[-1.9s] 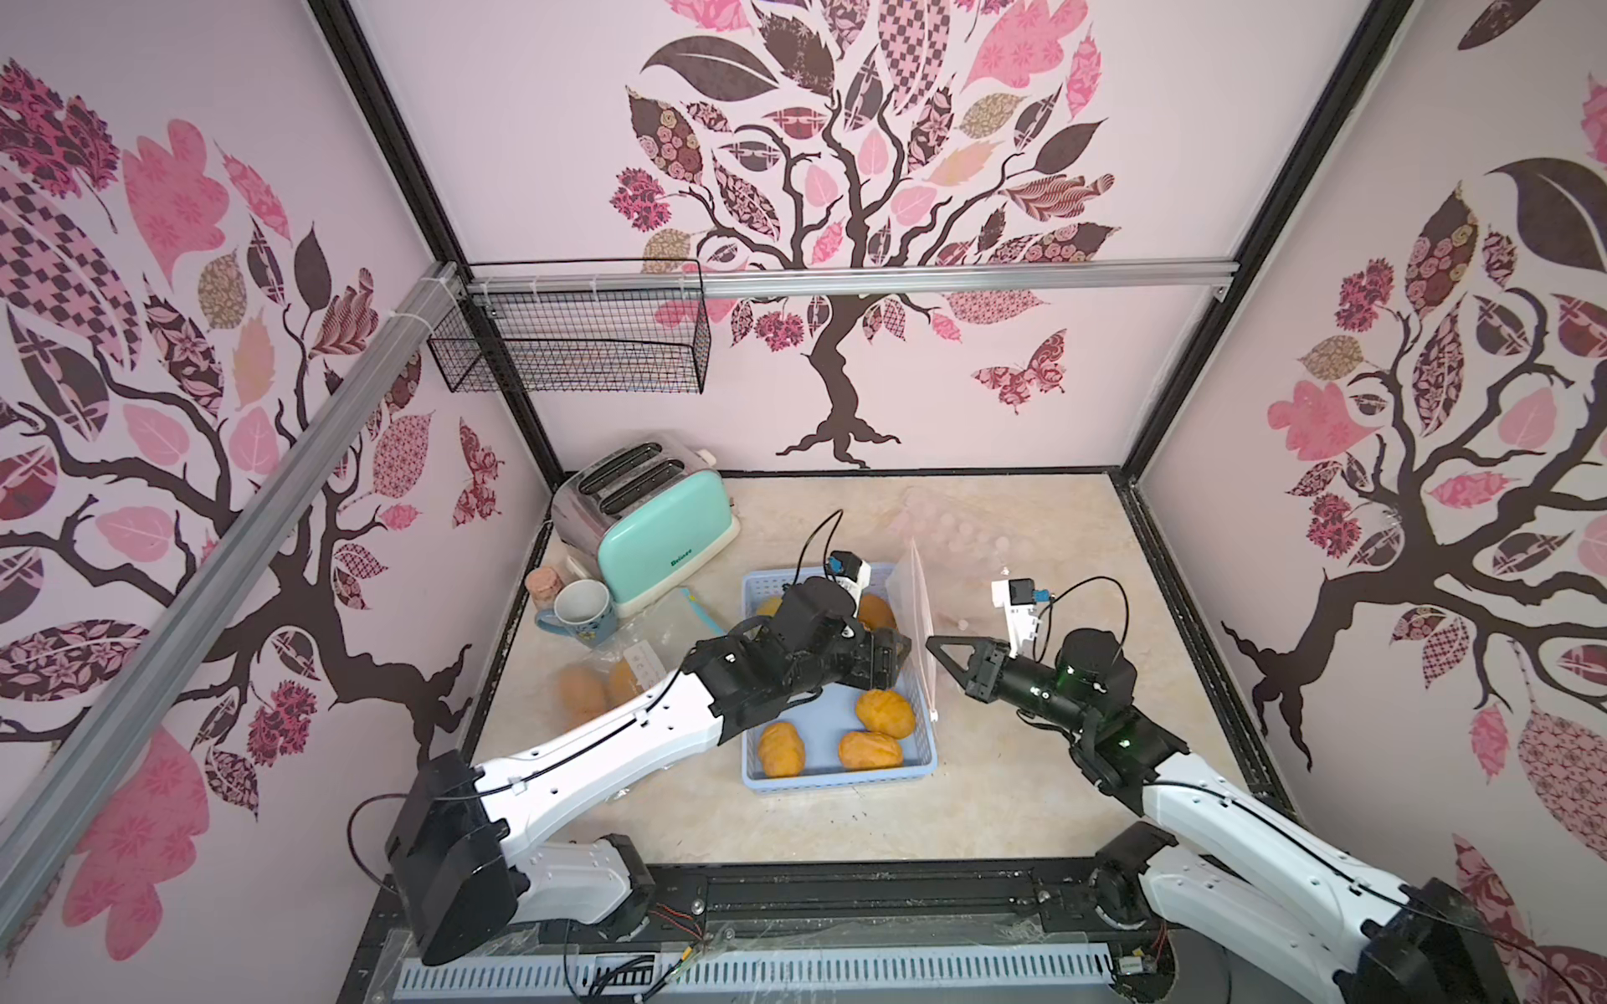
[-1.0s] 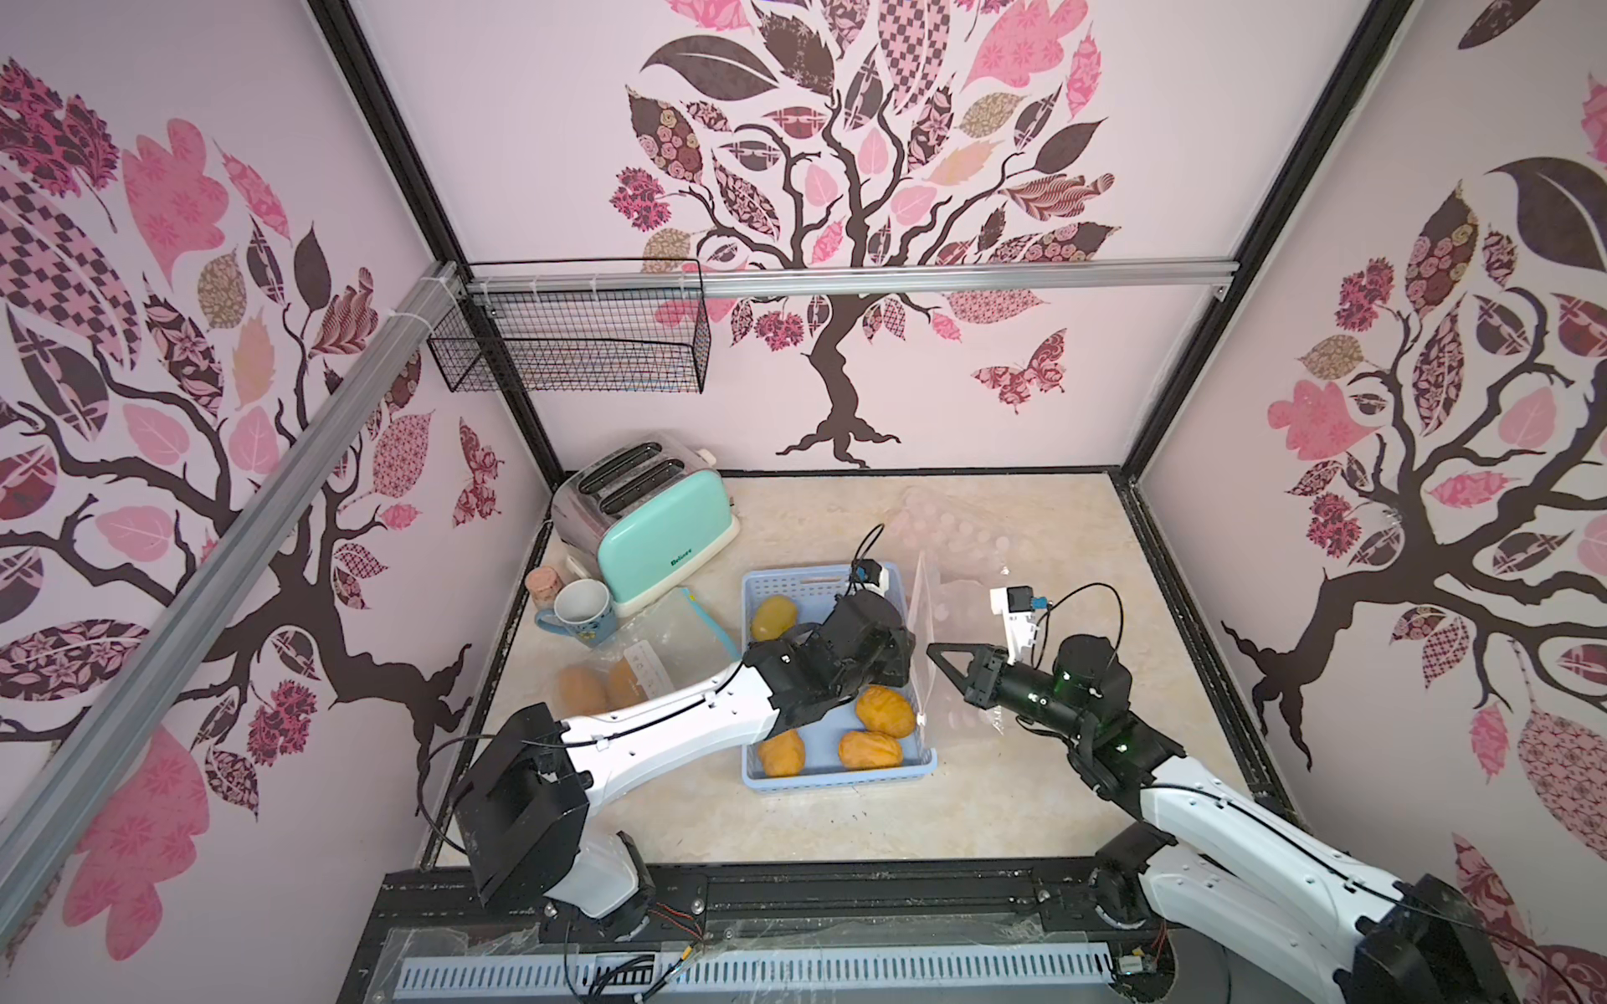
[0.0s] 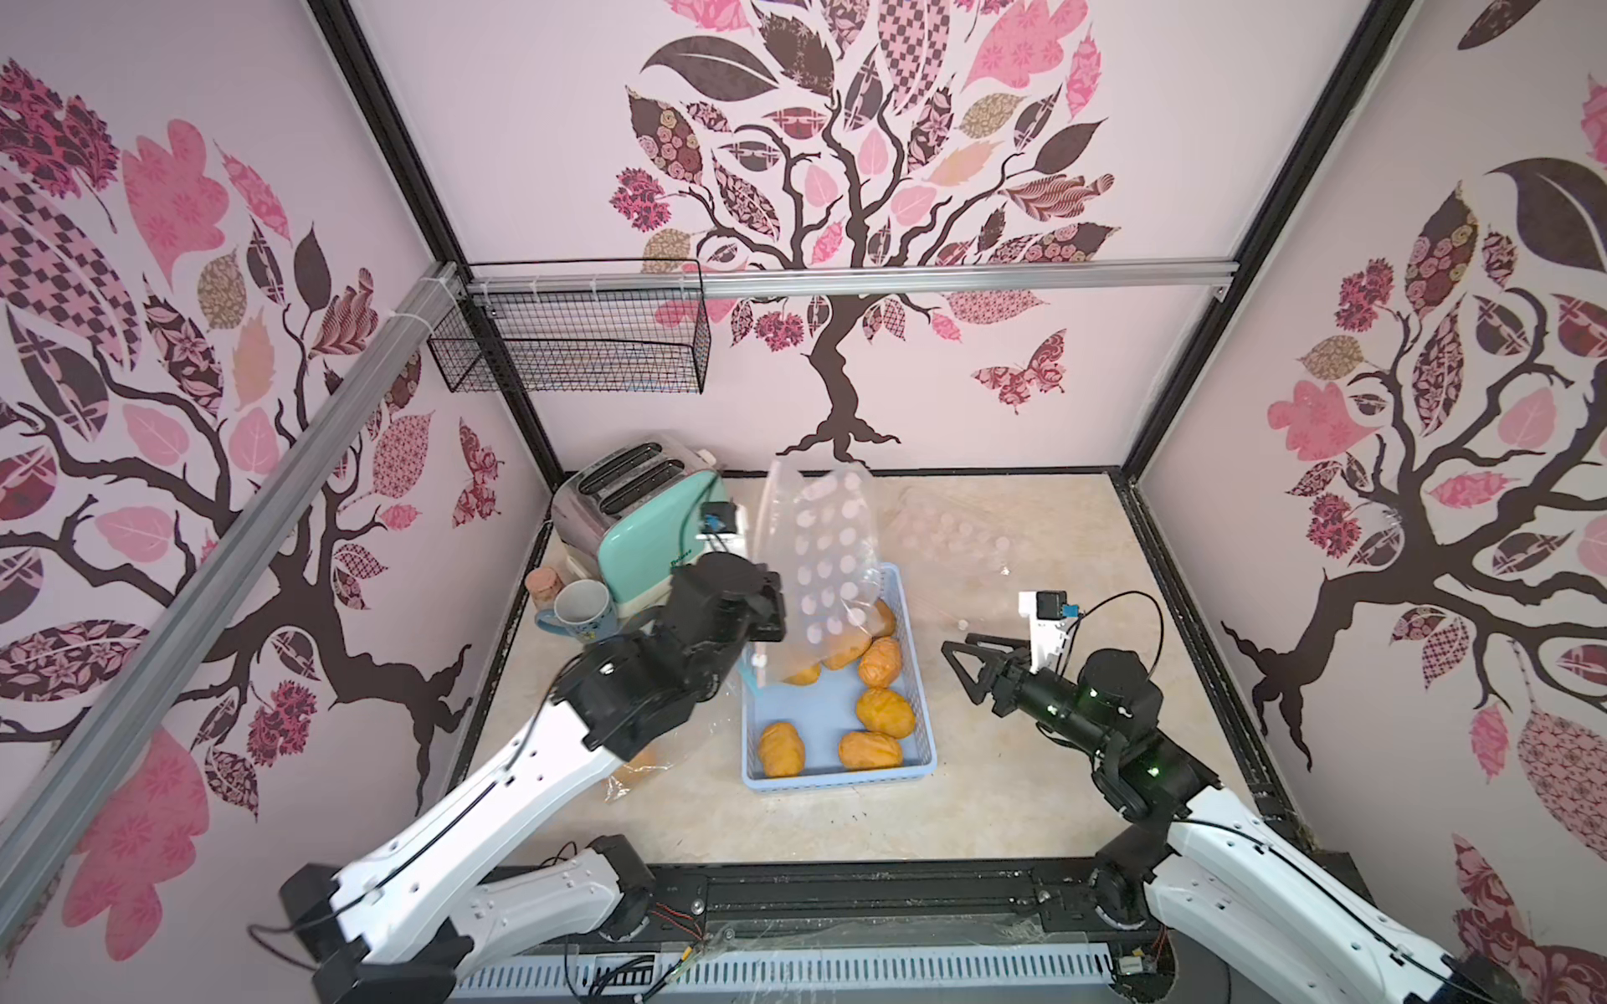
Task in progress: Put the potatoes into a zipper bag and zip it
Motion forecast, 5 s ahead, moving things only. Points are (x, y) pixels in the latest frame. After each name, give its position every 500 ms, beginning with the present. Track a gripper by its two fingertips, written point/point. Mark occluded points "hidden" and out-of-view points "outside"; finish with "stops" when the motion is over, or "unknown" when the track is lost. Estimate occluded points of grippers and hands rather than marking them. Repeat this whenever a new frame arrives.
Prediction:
clear dotted zipper bag: (816, 562) (600, 562) (653, 657) stops
oval orange-brown potato: (846, 643) (846, 643) (846, 643) (846, 643) (846, 643) (846, 643) (846, 643) (846, 643) (840, 641) (830, 629) (821, 617)
robot's left gripper: (769, 570)/(771, 570) (629, 600)/(630, 600) (716, 670)/(718, 671) stops
robot's right gripper: (943, 648)/(966, 638) (938, 656)/(961, 648) (935, 665)/(957, 658) (889, 657)/(914, 646) (860, 660)/(890, 641) (864, 669)/(895, 642) (870, 677)/(897, 640) (868, 684)/(889, 639) (869, 682)/(883, 637) (855, 673)/(871, 634) (840, 687)/(862, 655)

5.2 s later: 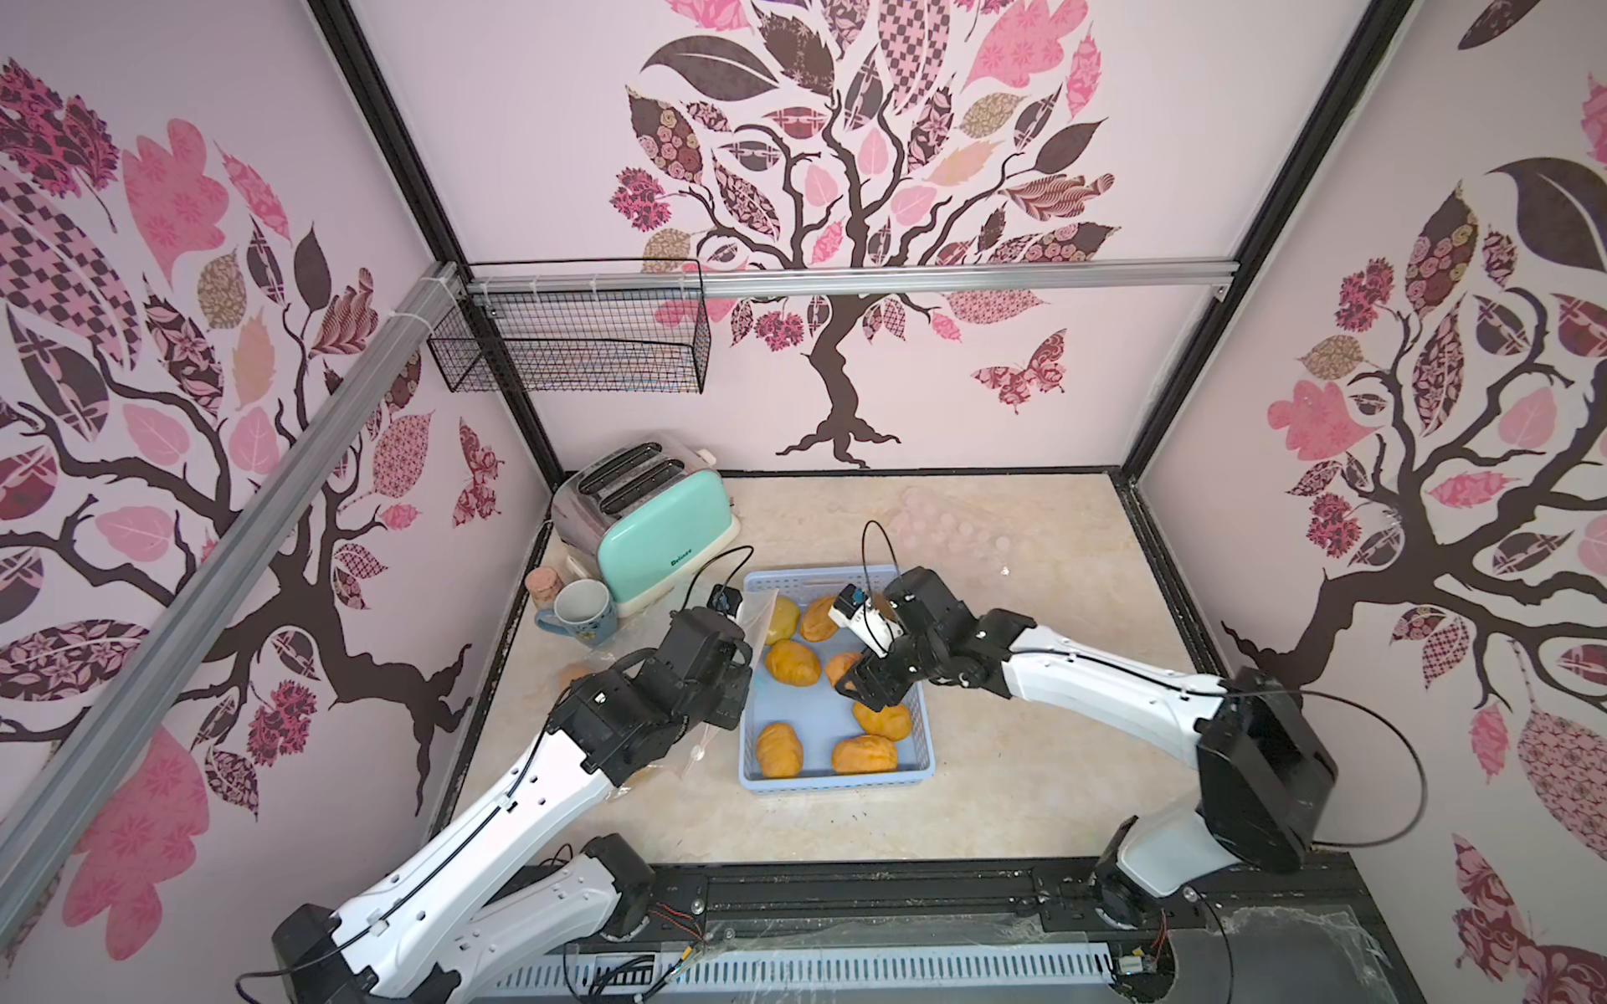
clear dotted zipper bag: (683, 670) (732, 683) (757, 683) (763, 686) (760, 688) (757, 688) (757, 687) (760, 684) stops
round orange potato: (849, 668) (831, 667) (829, 650) (818, 666) (813, 667) (814, 668) (816, 676) (814, 677) (811, 676) (800, 674) (795, 668)
robot's left gripper: (726, 669)/(727, 670) (776, 686)/(777, 687) (796, 682)/(797, 682) (791, 677)/(792, 677) (792, 674)/(793, 674) (795, 672)/(795, 672) (793, 672)/(794, 672) (793, 668)/(794, 668) stops
robot's right gripper: (836, 688)/(859, 657) (833, 684)/(844, 653) (839, 670)/(837, 639) (824, 685)/(826, 660) (814, 681)/(822, 658) (809, 687)/(824, 659) (806, 691)/(825, 651) (824, 676)/(843, 632) (859, 696)/(873, 672) (809, 706)/(824, 680) (817, 683)/(819, 682)

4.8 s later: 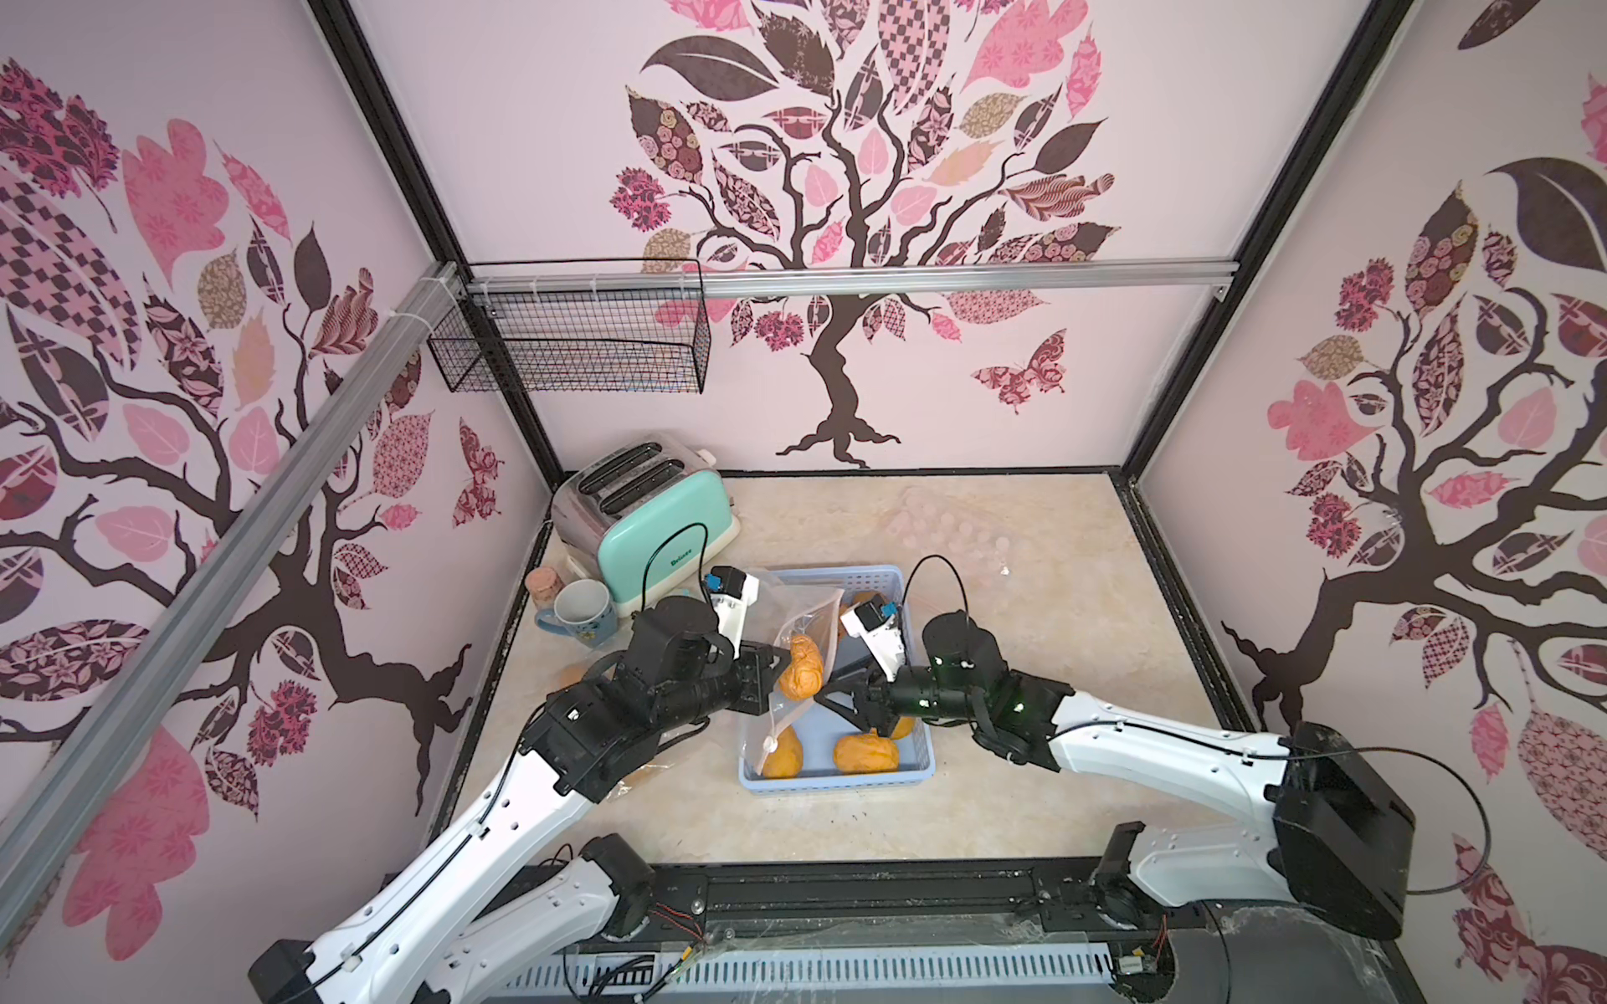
clear dotted zipper bag: (766, 673) (753, 673) (736, 670) (701, 676) (686, 690) (686, 693) (686, 693) (694, 694) (703, 695) (714, 694) (730, 686)
round orange potato: (799, 670) (791, 665) (766, 673) (698, 713) (658, 740) hidden hidden hidden hidden hidden hidden
yellow-orange potato: hidden hidden hidden hidden (794, 663) (794, 663) (788, 665) (805, 670) (821, 674) (833, 675) (827, 659)
robot's left gripper: (789, 658)/(790, 658) (767, 660)/(768, 660) (728, 649)/(729, 649) (649, 623)/(650, 623) (698, 661)/(699, 661) (714, 677)/(716, 678) (716, 677)/(717, 677) (719, 677)/(721, 678) (727, 683)/(728, 683) (747, 688)/(748, 689) (793, 659)/(793, 660)
robot's right gripper: (814, 694)/(824, 679) (815, 676)/(815, 676) (821, 671)/(821, 670) (830, 667)/(850, 645) (833, 705)/(865, 675) (783, 693)/(812, 649) (772, 685)/(795, 646) (775, 688)/(794, 659) (812, 695)/(834, 669) (831, 694)/(852, 667) (861, 673)/(879, 642)

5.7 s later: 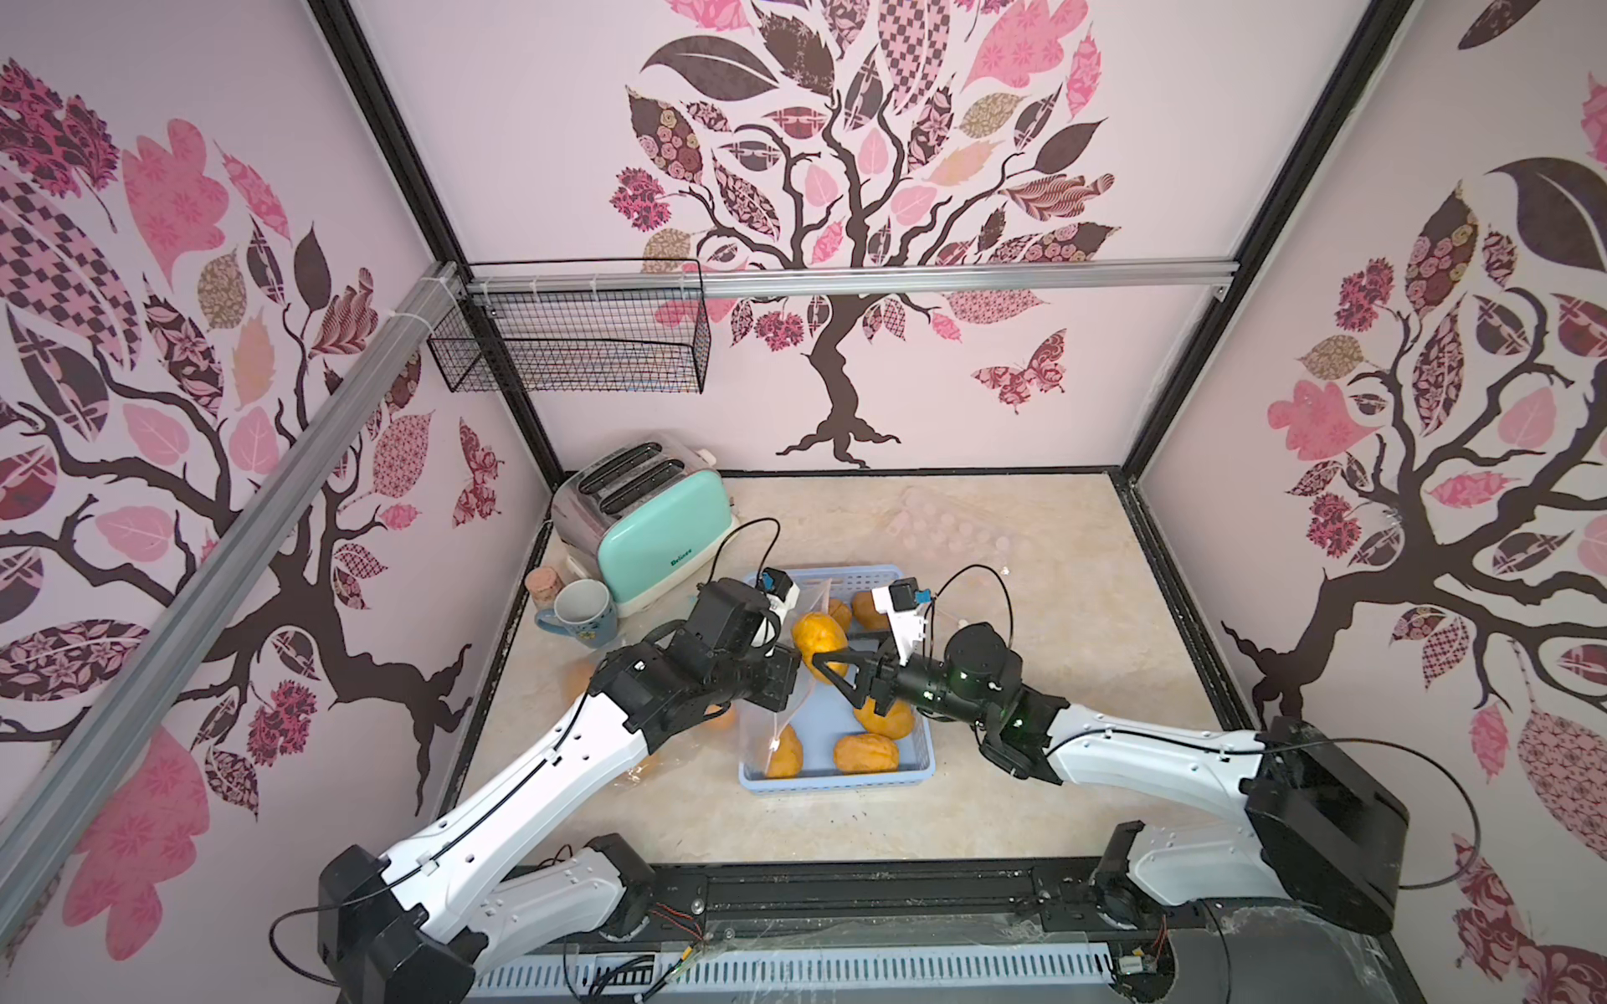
clear dotted zipper bag: (753, 675) (753, 676) (753, 680) (753, 680) (749, 678) (721, 669) (680, 659) (665, 664) (695, 686) stops
round orange potato: (716, 713) (715, 713) (713, 715) (713, 715) (711, 715) (673, 734) (643, 748) (640, 748) hidden hidden hidden
yellow-orange potato: (819, 638) (818, 646) (810, 658) (798, 670) (784, 674) (752, 662) (731, 653) hidden hidden hidden hidden
robot's left gripper: (796, 663)/(797, 663) (788, 658)/(789, 658) (789, 656)/(790, 656) (787, 654)/(789, 654) (784, 653)/(785, 653) (733, 636)/(734, 636) (660, 621)/(662, 621) (681, 642)/(682, 642) (711, 670)/(712, 670) stops
robot's right gripper: (817, 659)/(833, 640) (812, 666)/(833, 648) (802, 673)/(824, 656) (784, 670)/(815, 651) (807, 673)/(836, 646) (859, 658)/(893, 636) (859, 648)/(894, 625) (856, 653)/(891, 628) (837, 656)/(872, 626) (872, 685)/(905, 644) (889, 710)/(912, 663)

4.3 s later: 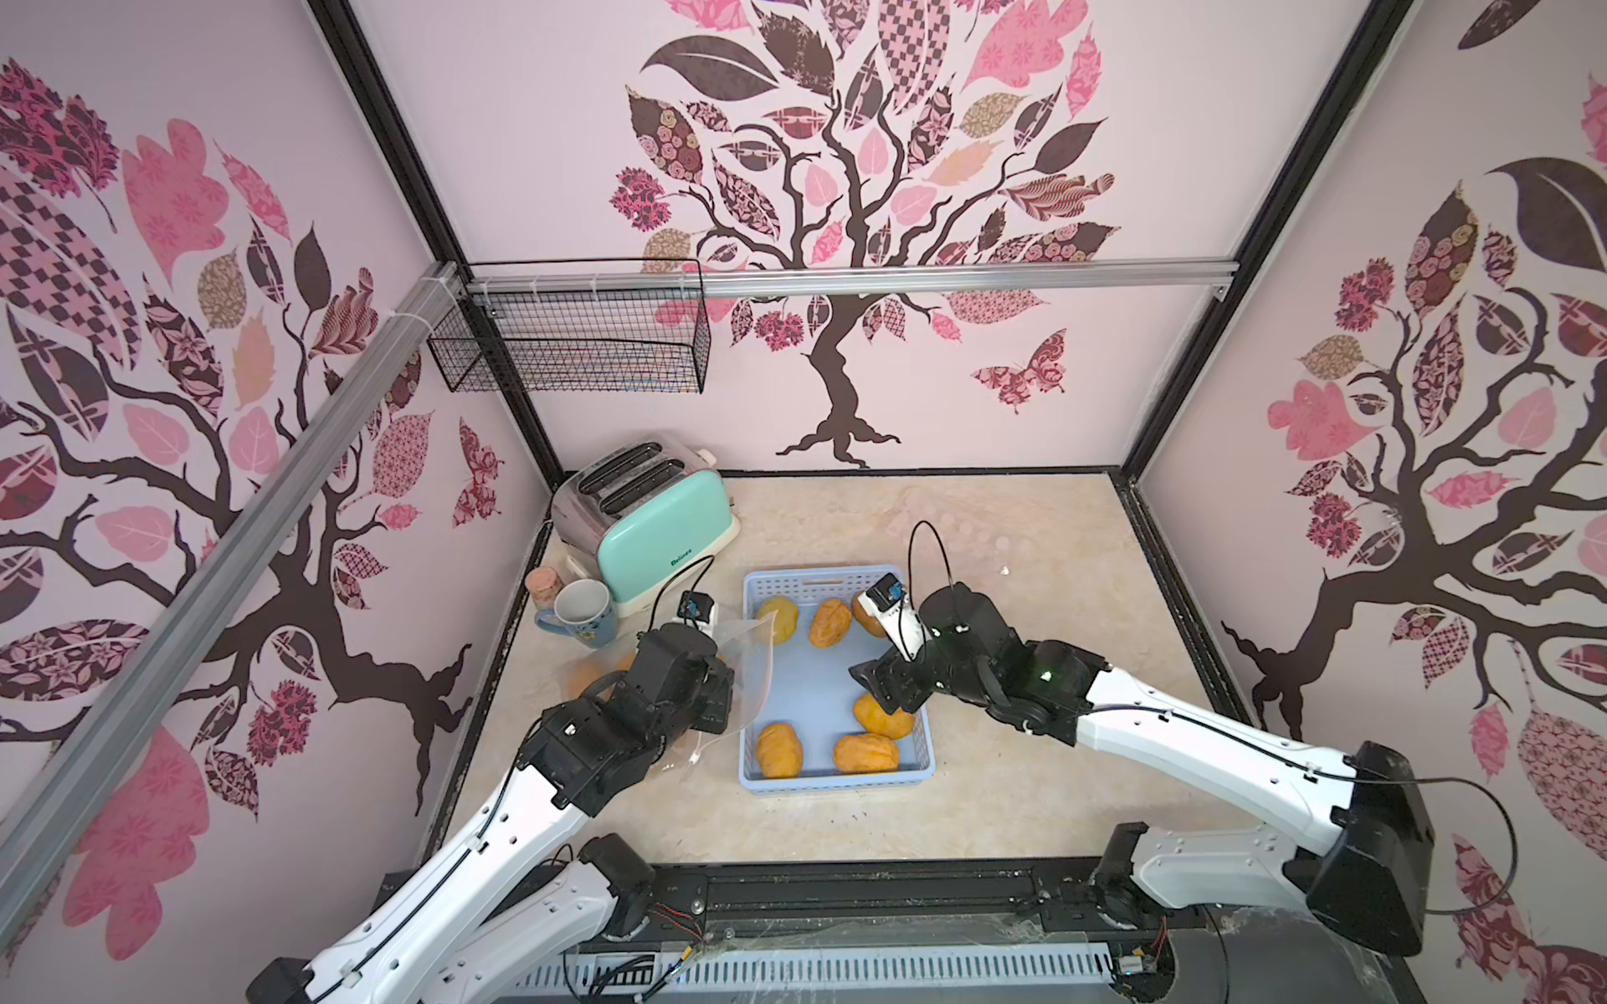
yellow-orange potato: (884, 713) (884, 713) (884, 713) hidden (874, 705) (854, 685) (810, 652) (784, 656) (762, 671) (740, 685) (732, 686)
robot's right gripper: (849, 672)/(883, 635) (888, 699)/(915, 653) (879, 722)/(898, 675) (869, 733)/(886, 688) (864, 724)/(878, 691) (840, 689)/(856, 659) (803, 659)/(810, 637) (776, 657)/(778, 641) (755, 664)/(768, 649) (726, 677)/(759, 649) (745, 676)/(783, 638)

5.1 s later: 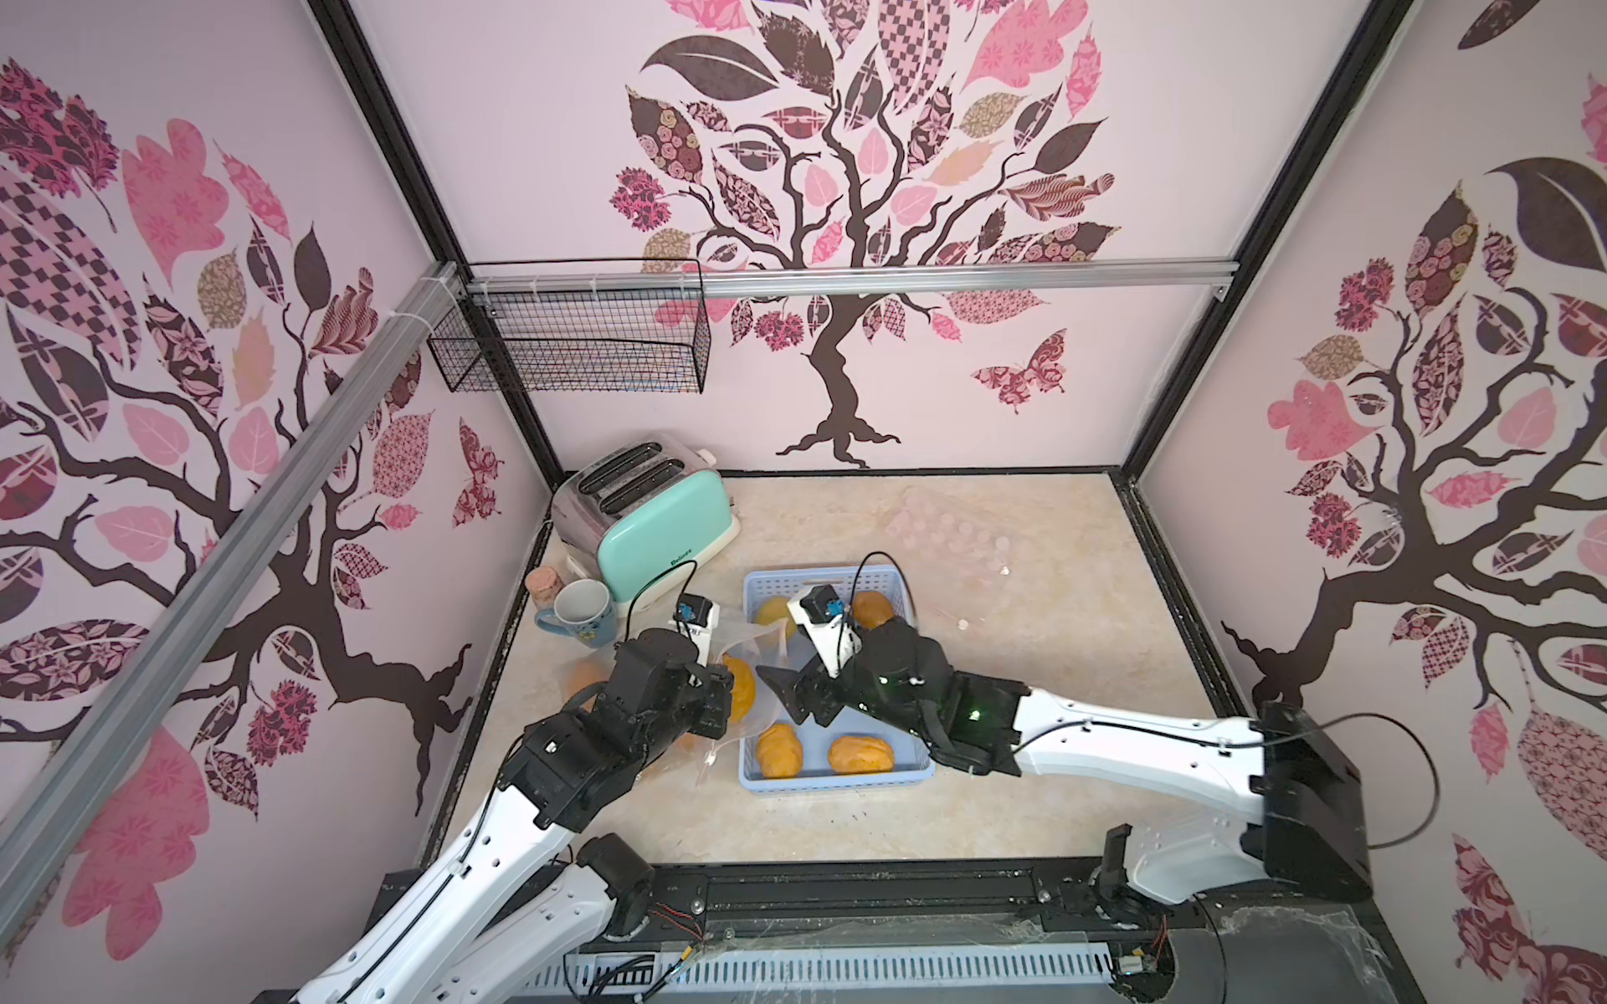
lumpy golden potato: (781, 748) (781, 748) (781, 748) (781, 748) (775, 751) (779, 745) (800, 699) (773, 659) (753, 658) stops
robot's right gripper: (758, 669)/(796, 627) (834, 684)/(872, 647) (795, 745)/(828, 718) (766, 748)/(797, 729) (758, 753)/(782, 738) (763, 747)/(782, 734) (791, 696)/(812, 673) (768, 652)/(787, 626) (744, 657)/(767, 634) (755, 671)/(778, 646) (733, 682)/(756, 657)

